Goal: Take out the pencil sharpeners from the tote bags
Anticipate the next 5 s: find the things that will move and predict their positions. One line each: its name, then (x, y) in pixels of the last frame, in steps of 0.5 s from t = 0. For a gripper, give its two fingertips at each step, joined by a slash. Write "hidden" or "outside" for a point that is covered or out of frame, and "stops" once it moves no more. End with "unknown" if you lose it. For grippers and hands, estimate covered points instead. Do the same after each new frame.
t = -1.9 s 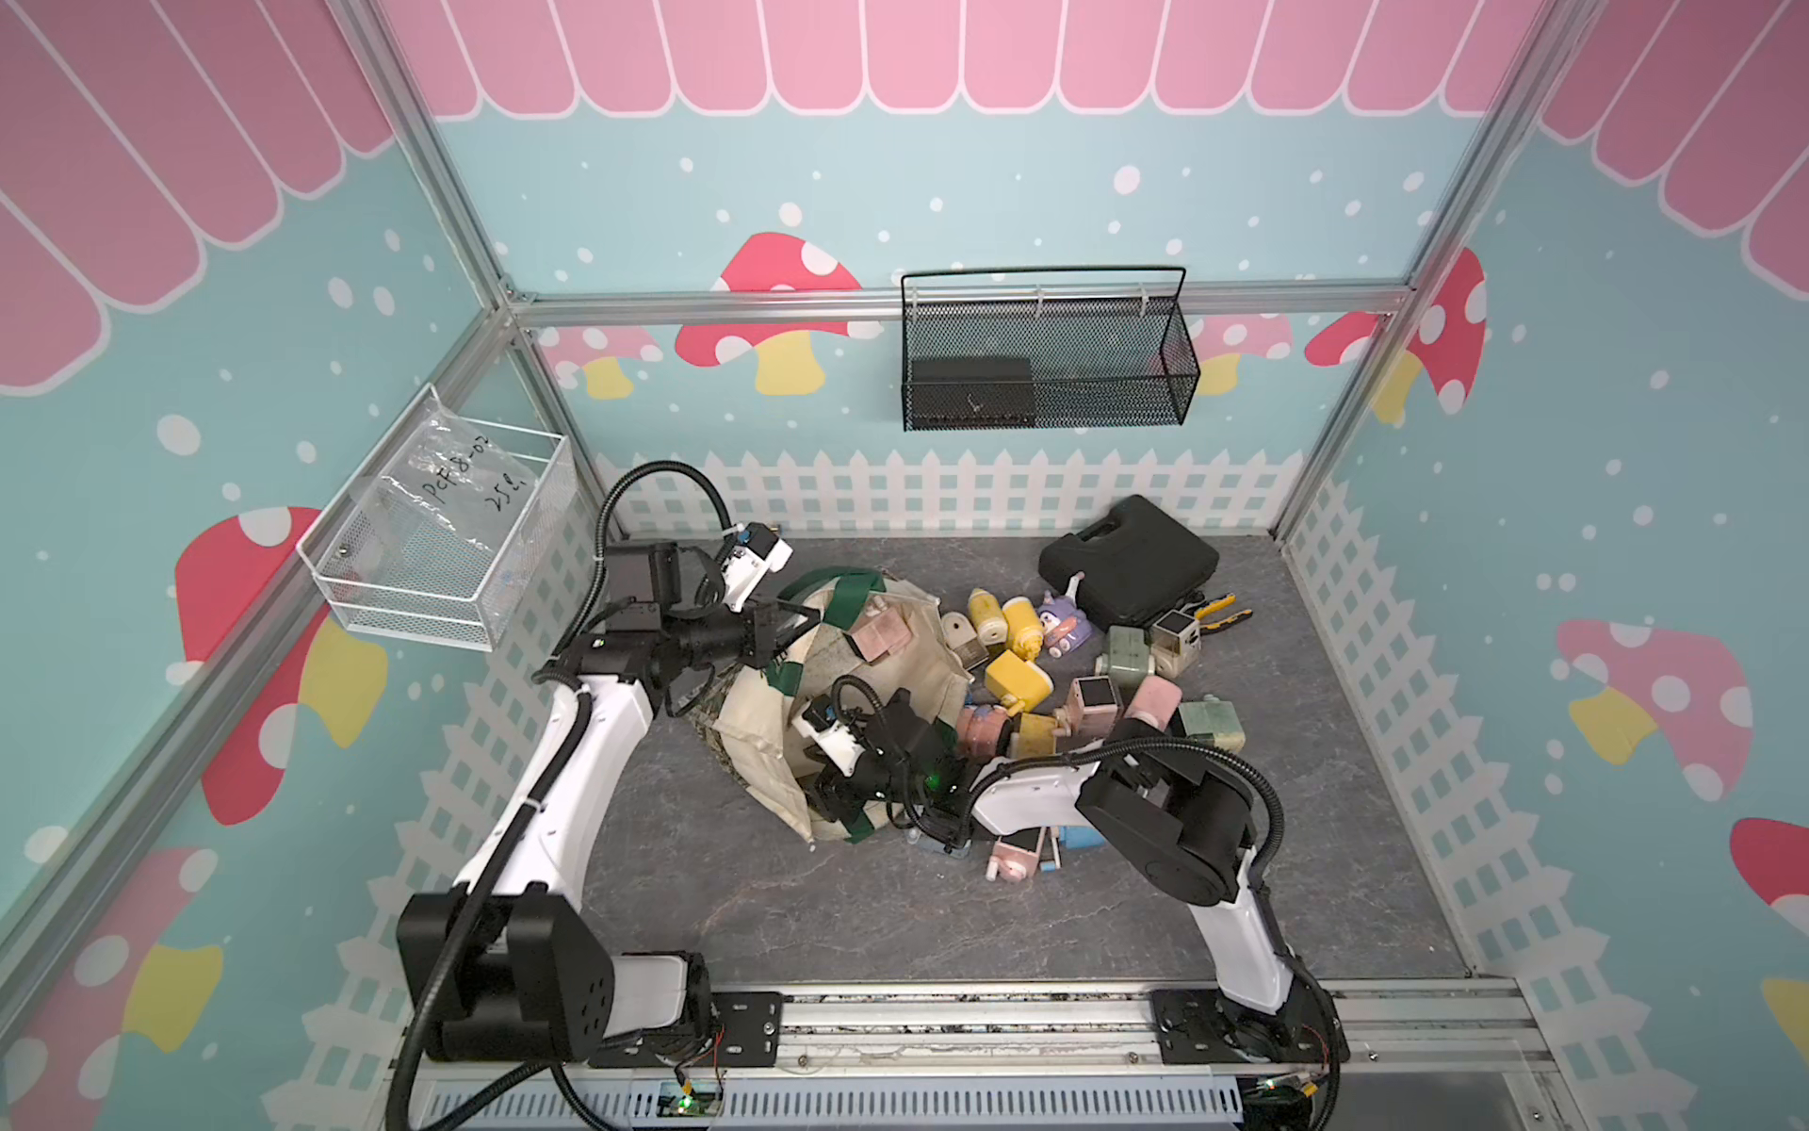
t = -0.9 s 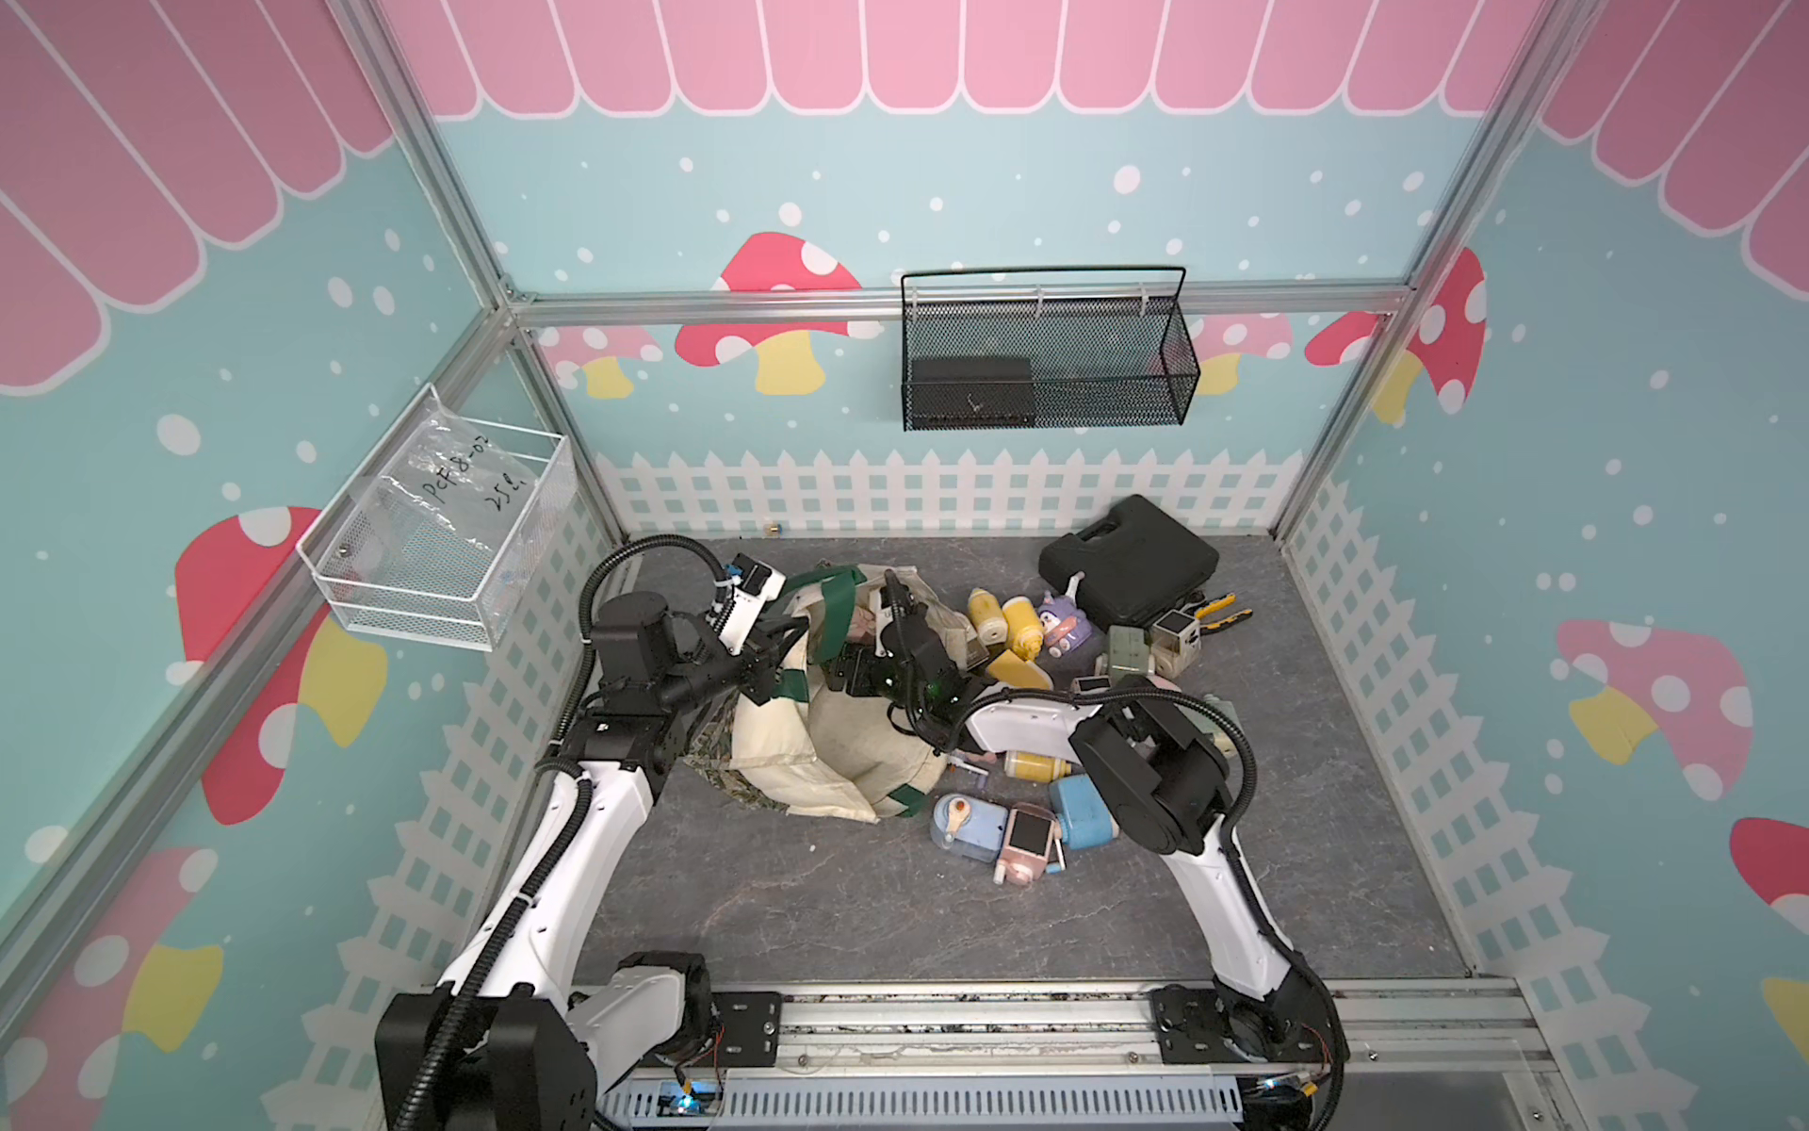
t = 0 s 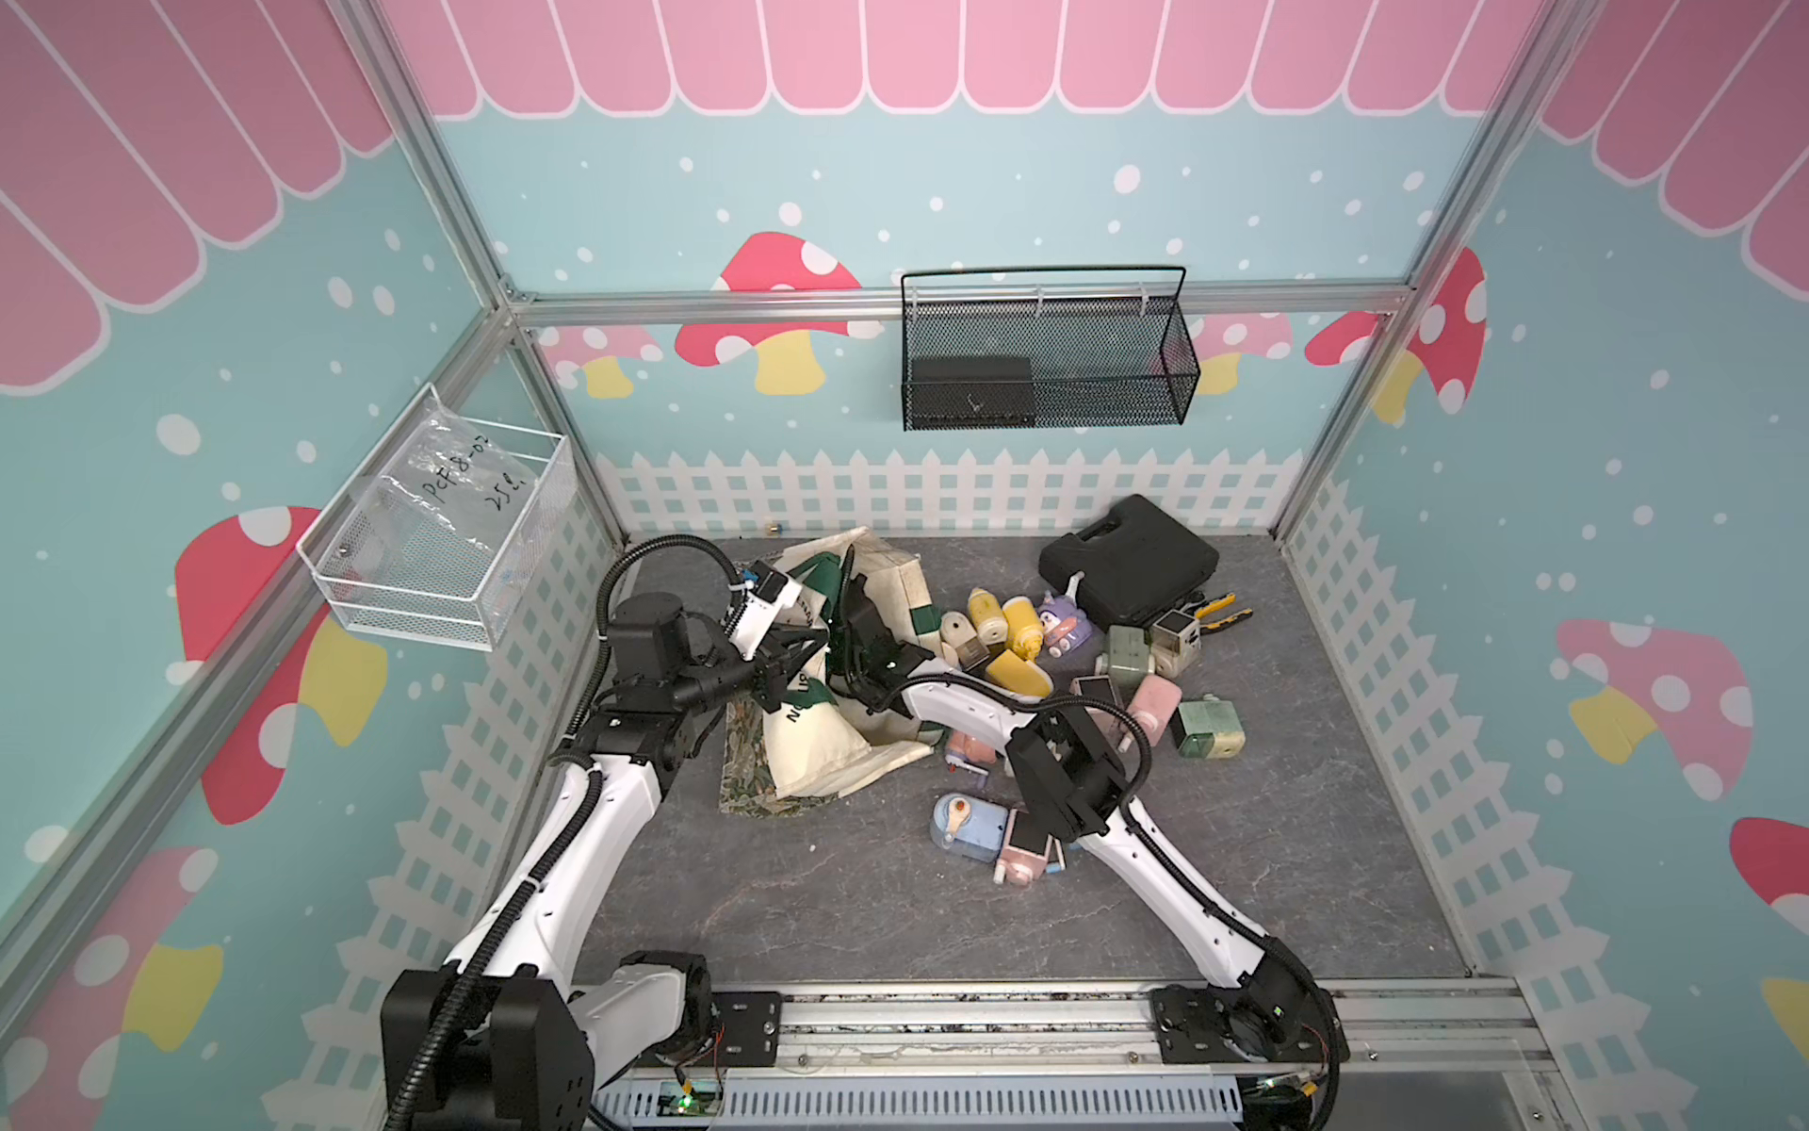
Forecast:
cream tote bag with green handles: (828, 673) (837, 696) (842, 694) (848, 692) (854, 690) (856, 694) (839, 698) (829, 712) (828, 720) stops
pink sharpener with dark drawer: hidden (859, 622) (871, 638) (882, 654) (893, 670) hidden (842, 713) hidden hidden hidden (855, 765)
robot's left gripper: (828, 637)/(828, 637) (795, 631)/(795, 631) (781, 629)/(781, 629) (802, 599)/(802, 599) (806, 622)/(806, 622) (825, 665)/(825, 665) stops
robot's right gripper: (762, 629)/(786, 631) (836, 663)/(856, 662) (888, 679)/(906, 671) (912, 702)/(931, 686) (807, 759)/(834, 737) (854, 726)/(895, 707) (846, 688)/(898, 667) (801, 715)/(853, 688) (778, 724)/(826, 695) (817, 737)/(851, 714) (823, 732)/(863, 697)

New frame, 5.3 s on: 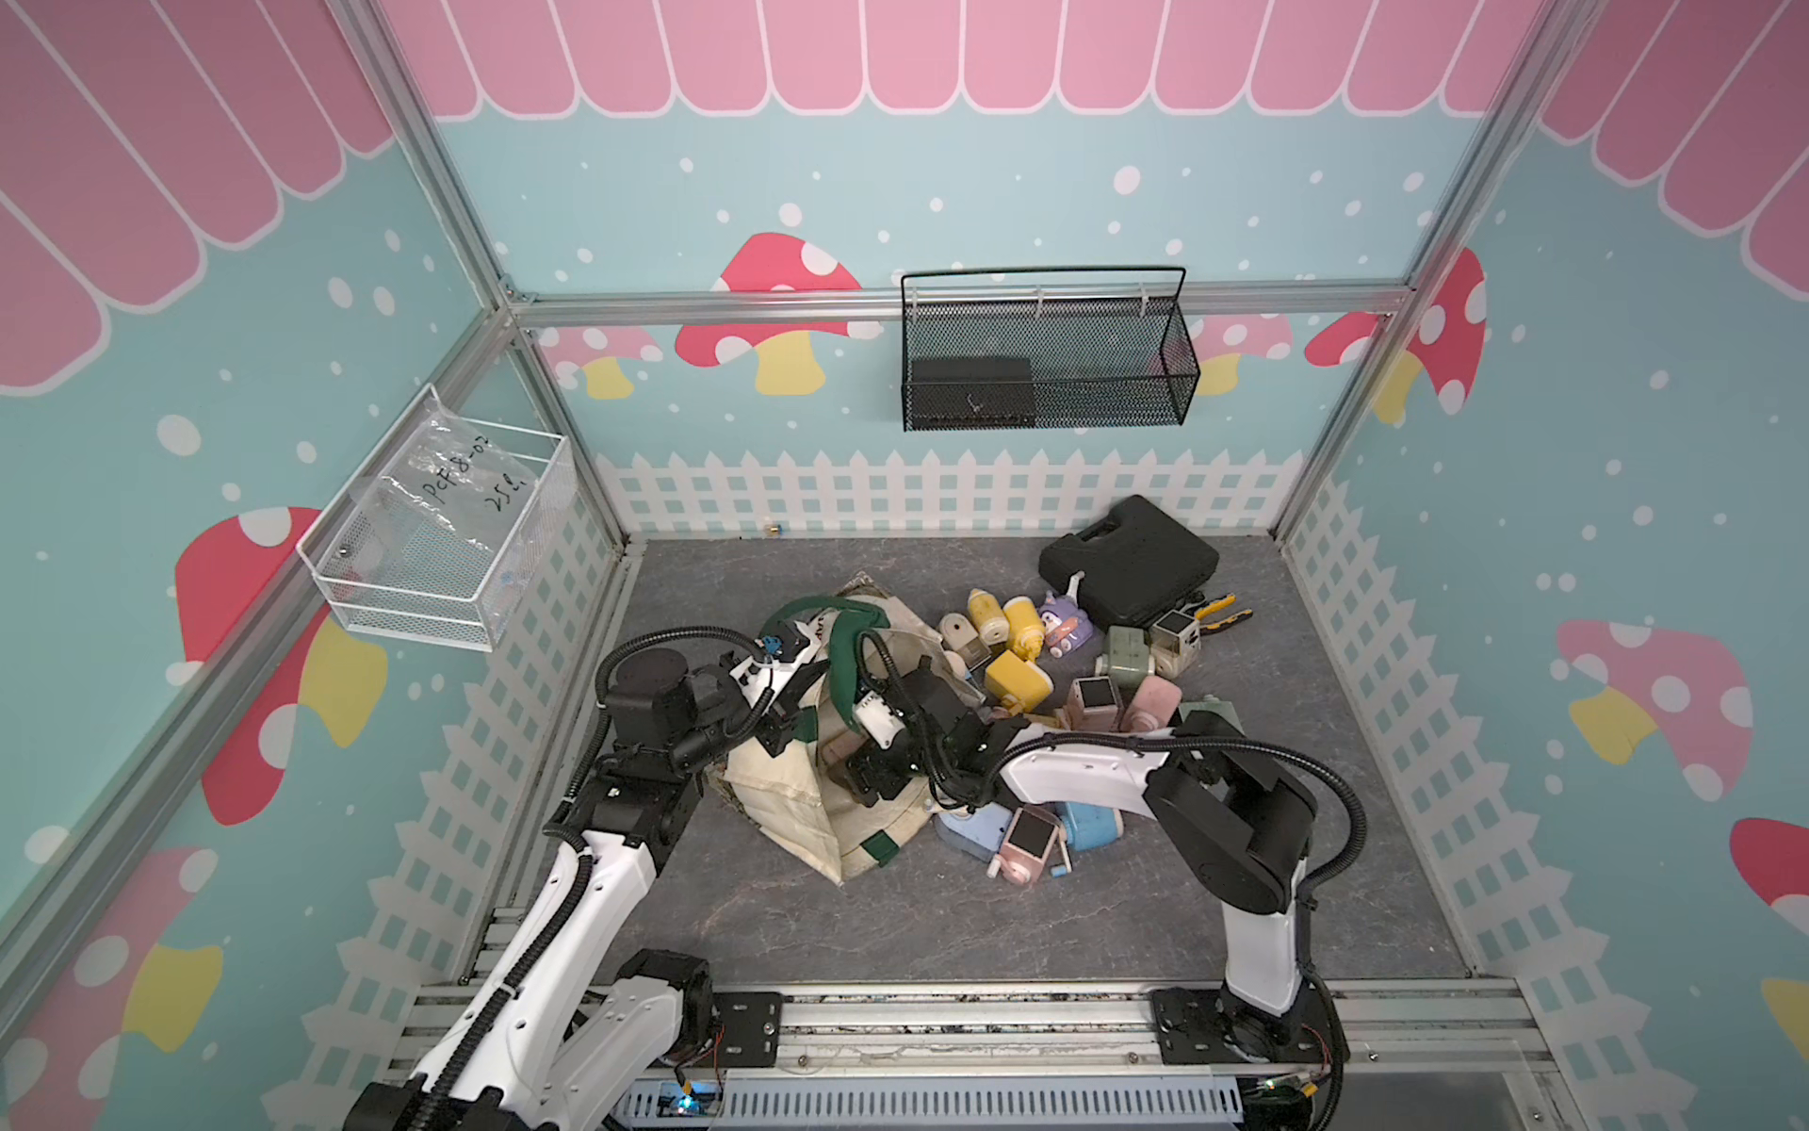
cream tote bag with green handles: (834, 727) (833, 729) (832, 726) (837, 724) (837, 724) (836, 721) (834, 715) (848, 693) (871, 662) (866, 671) (862, 681)
pink sharpener with dark drawer: (856, 766) (860, 760) (923, 734) (1091, 737) (1138, 754) (1149, 748) (1159, 761) stops
robot's left gripper: (827, 664)/(827, 664) (825, 663)/(825, 663) (815, 653)/(815, 653) (815, 649)/(815, 649) (815, 649)/(815, 649) (818, 651)/(818, 651) (817, 635)/(817, 635) (825, 624)/(825, 624) (831, 621)/(831, 621) (841, 639)/(841, 639) (847, 647)/(847, 647)
robot's right gripper: (830, 774)/(869, 737) (852, 792)/(882, 759) (908, 762)/(939, 724) (1080, 771)/(1125, 764) (1104, 795)/(1165, 798) (1052, 744)/(1100, 729) (880, 787)/(909, 743) (778, 767)/(813, 712) (771, 715)/(825, 675) (780, 701)/(834, 669) (774, 726)/(820, 690)

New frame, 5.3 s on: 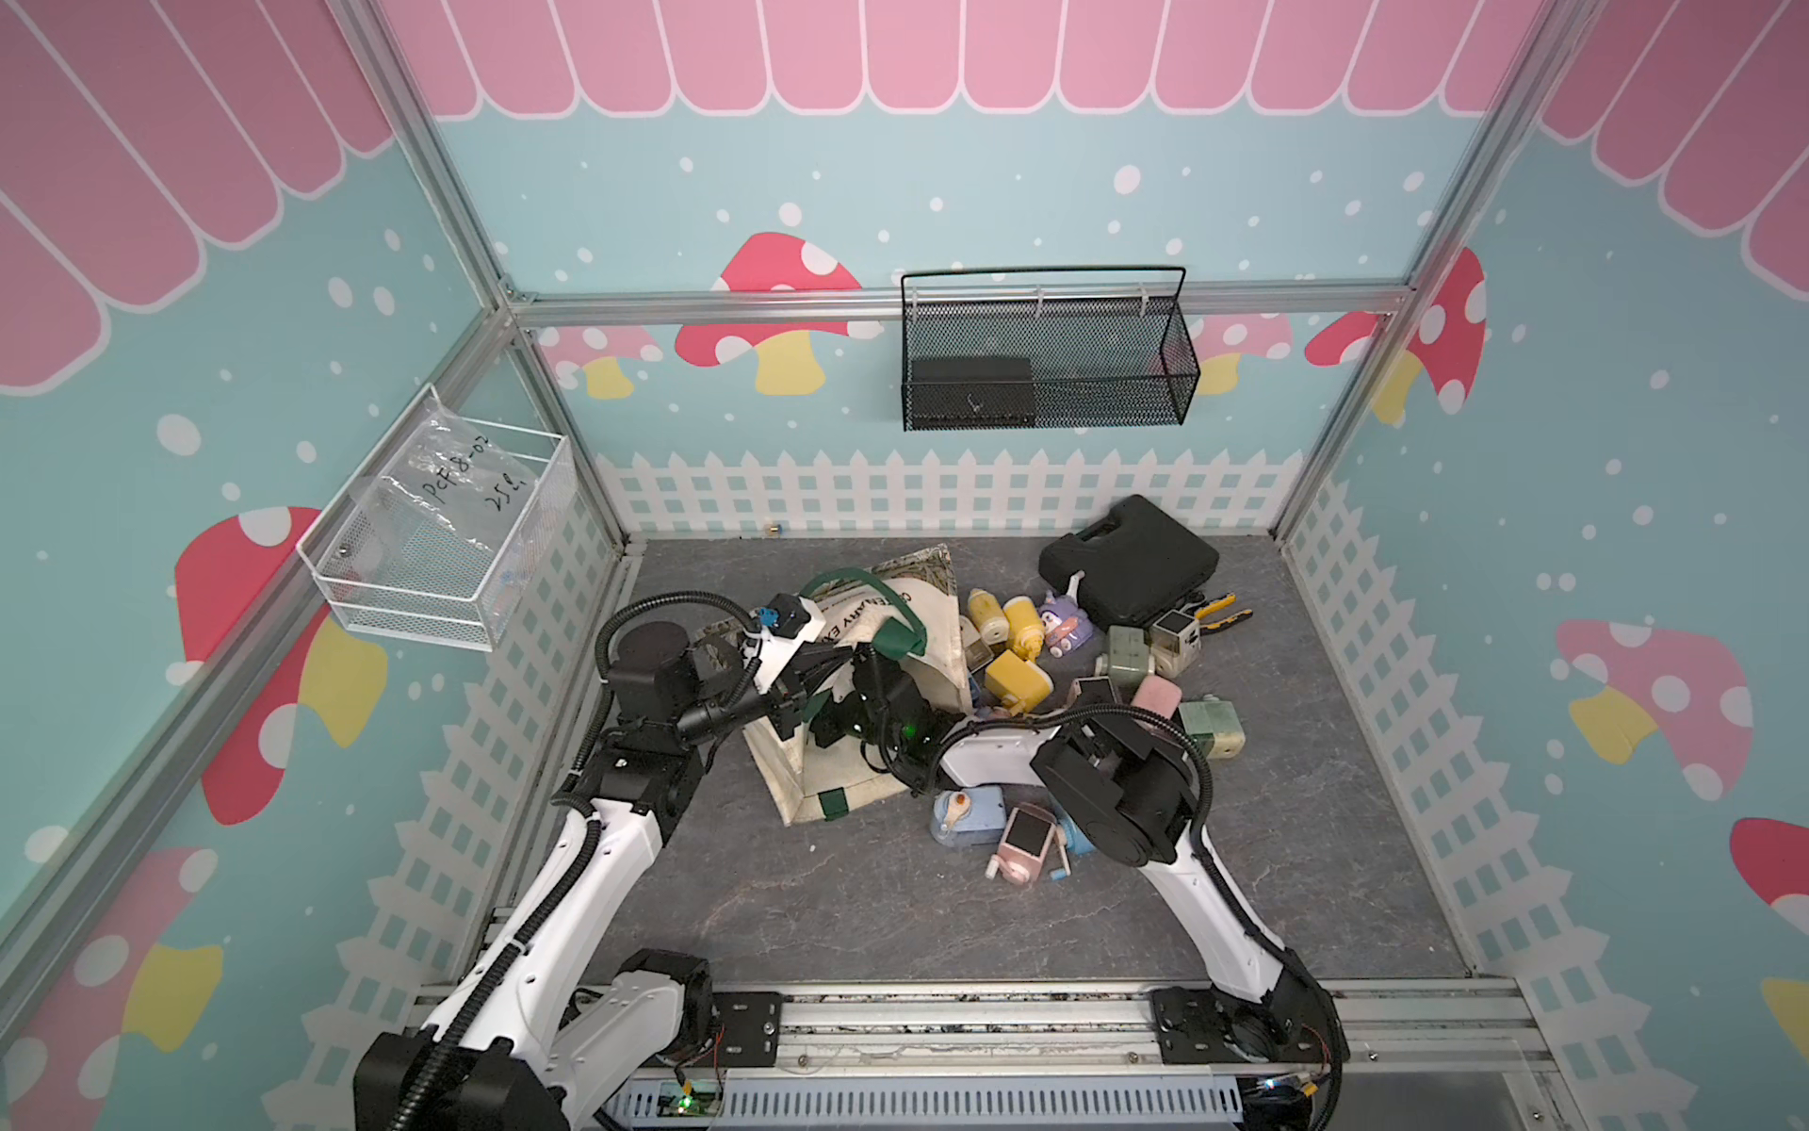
cream tote bag with green handles: (859, 687) (864, 694) (853, 692) (837, 688) (824, 683) (820, 679) (816, 675) (816, 673) (806, 663) (788, 646) (784, 644)
robot's left gripper: (851, 652)/(851, 652) (846, 649)/(846, 649) (831, 641)/(831, 641) (821, 628)/(821, 628) (818, 629)/(818, 629) (817, 631)/(825, 634) (735, 615)/(795, 619) (744, 655)/(806, 663) (799, 678)/(849, 711) (792, 626)/(792, 626) (732, 588)/(732, 588)
robot's right gripper: (769, 703)/(816, 680) (795, 706)/(831, 689) (831, 722)/(861, 693) (1015, 704)/(1056, 683) (1101, 737)/(1148, 731) (1077, 707)/(1145, 699) (1115, 662)/(1192, 659) (1134, 681)/(1213, 682) (1127, 684)/(1205, 684) (1127, 713)/(1203, 711) (1141, 711)/(1217, 713)

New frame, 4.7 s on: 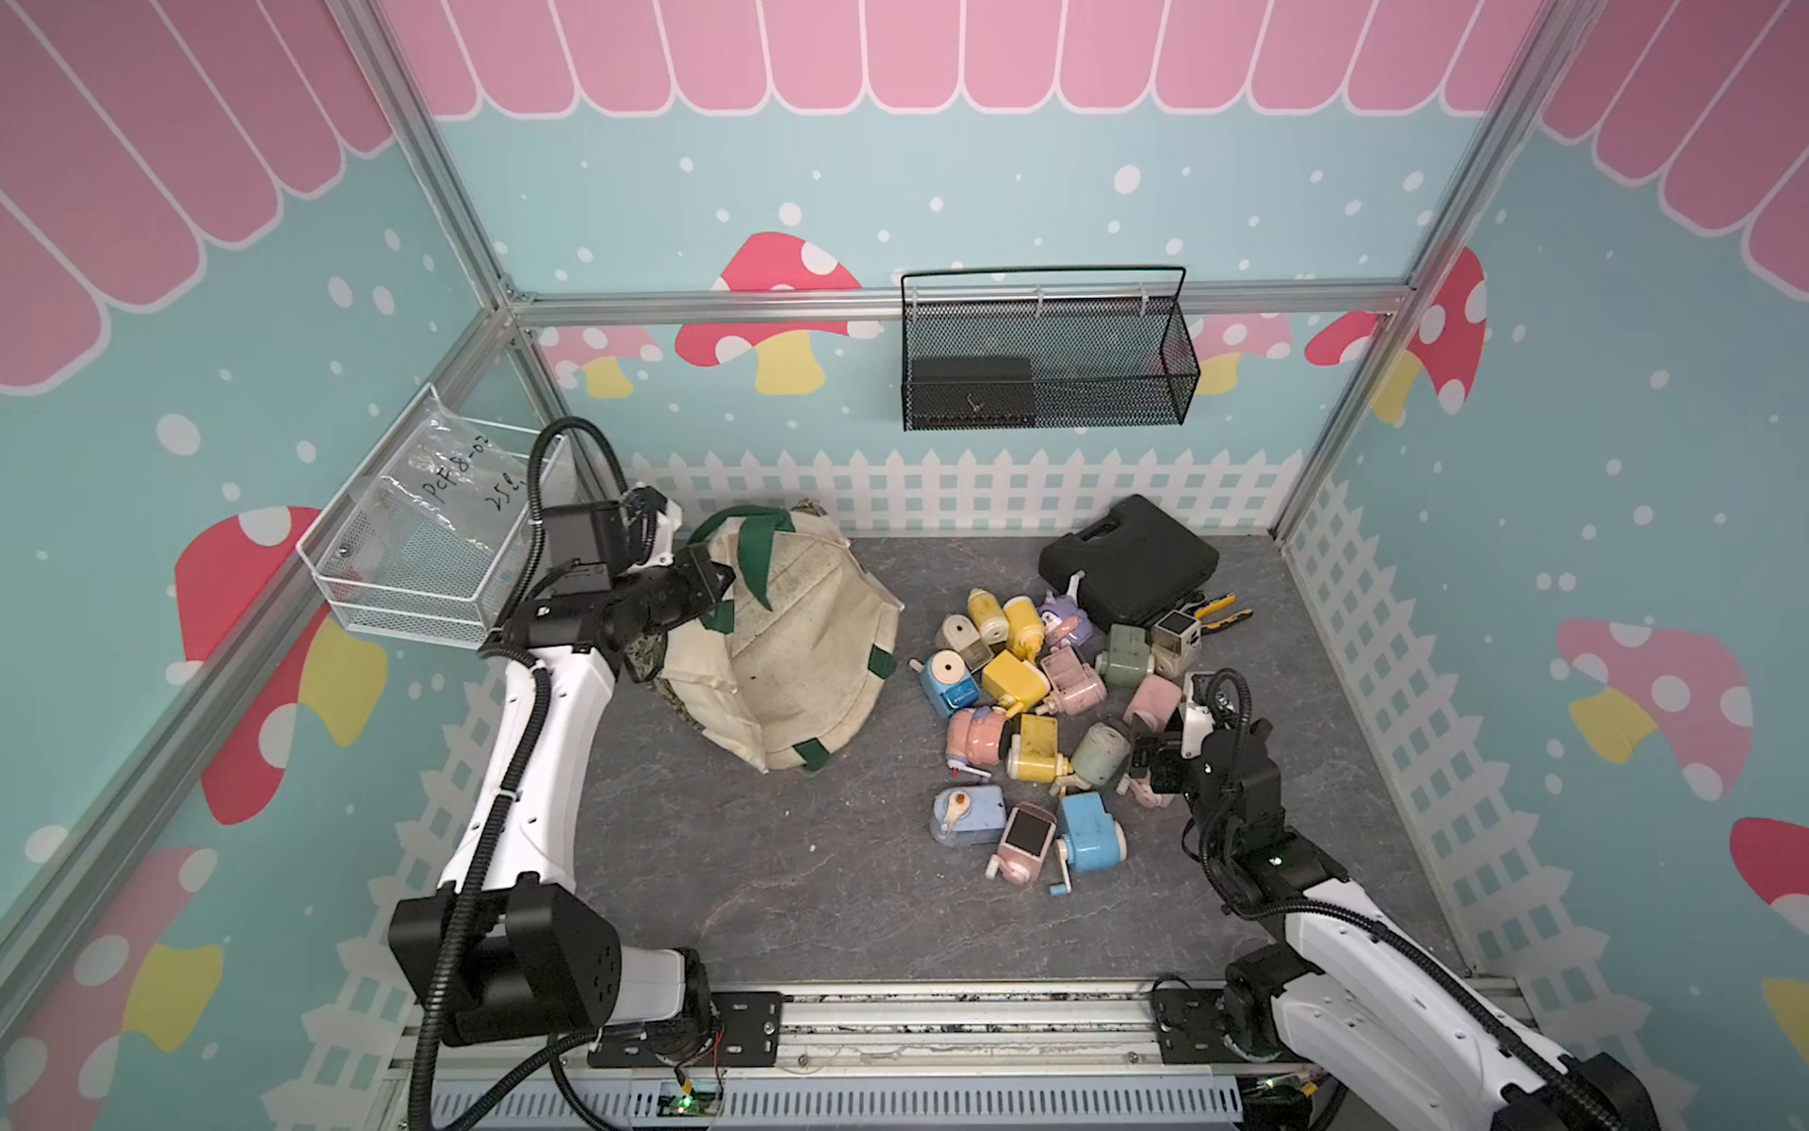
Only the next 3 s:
cream tote bag with green handles: (780, 639) (786, 647) (783, 659) (806, 673) (822, 677) (834, 701) (845, 713)
robot's left gripper: (732, 575)/(732, 575) (741, 612)/(741, 612) (715, 637)/(715, 637) (729, 663)/(745, 623) (689, 670)/(749, 652) (671, 651)/(737, 638) (705, 690)/(771, 684)
robot's right gripper: (1136, 718)/(1212, 717) (1141, 709)/(1217, 711) (1137, 709)/(1212, 709) (1135, 707)/(1210, 706) (1170, 693)/(1248, 698) (1186, 689)/(1262, 695) (1184, 679)/(1260, 684)

